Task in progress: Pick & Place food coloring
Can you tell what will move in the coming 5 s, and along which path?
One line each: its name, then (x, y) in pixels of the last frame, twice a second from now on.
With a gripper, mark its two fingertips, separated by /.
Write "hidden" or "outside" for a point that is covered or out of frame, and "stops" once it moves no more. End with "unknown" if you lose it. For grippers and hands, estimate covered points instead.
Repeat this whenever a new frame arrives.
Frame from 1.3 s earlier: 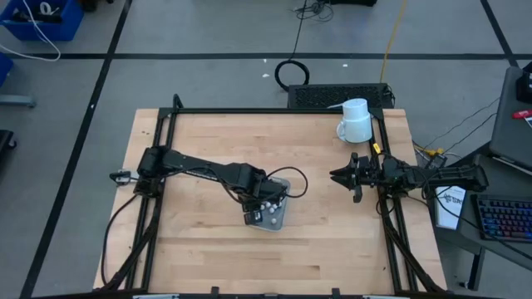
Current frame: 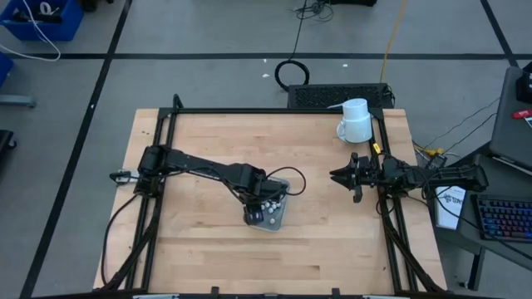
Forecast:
robot's left gripper: (251, 198)/(253, 208) (247, 191)/(251, 209) (250, 158)/(253, 182) (213, 141)/(216, 161) (204, 149)/(206, 166) (207, 155)/(210, 171) stops

